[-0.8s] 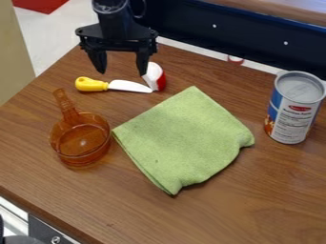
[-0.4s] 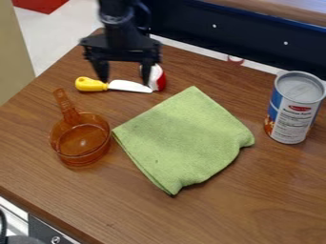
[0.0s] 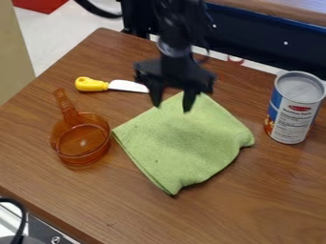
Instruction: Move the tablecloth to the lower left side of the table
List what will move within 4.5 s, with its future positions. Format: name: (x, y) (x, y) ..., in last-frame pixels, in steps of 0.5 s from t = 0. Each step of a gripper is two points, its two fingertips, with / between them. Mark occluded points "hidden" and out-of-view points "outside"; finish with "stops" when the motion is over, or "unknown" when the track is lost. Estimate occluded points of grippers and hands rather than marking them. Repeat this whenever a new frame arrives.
green cloth: (182, 139) (182, 139) (189, 143) (206, 157) (216, 179) (235, 201) (239, 208) (224, 203) stops
black robot gripper: (156, 107)/(186, 112) (169, 135)/(185, 138) (184, 156)/(191, 158) (201, 169)/(208, 171) (215, 193)/(224, 193) (238, 219)/(247, 218) (243, 227)/(253, 226) (207, 204)/(243, 201) (183, 163)/(237, 158) (155, 130)/(202, 134)

